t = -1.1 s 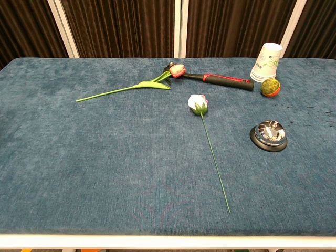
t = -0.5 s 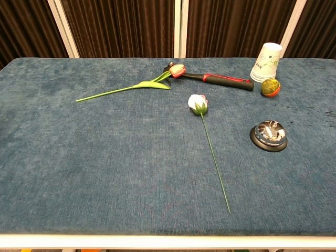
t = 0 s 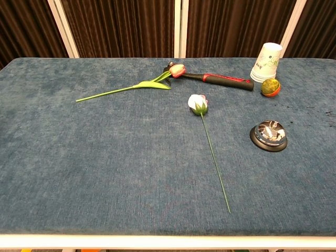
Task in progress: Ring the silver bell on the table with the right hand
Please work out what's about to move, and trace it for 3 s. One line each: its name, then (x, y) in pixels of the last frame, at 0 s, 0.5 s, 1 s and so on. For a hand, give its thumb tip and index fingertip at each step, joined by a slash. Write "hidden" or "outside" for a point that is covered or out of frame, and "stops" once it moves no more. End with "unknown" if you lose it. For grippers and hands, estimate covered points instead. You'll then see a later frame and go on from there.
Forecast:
right robot hand: outside (327, 128)/(292, 108) (307, 137)/(276, 118) (307, 135)/(276, 115) (307, 142)/(276, 121) (306, 143)/(275, 121) outside

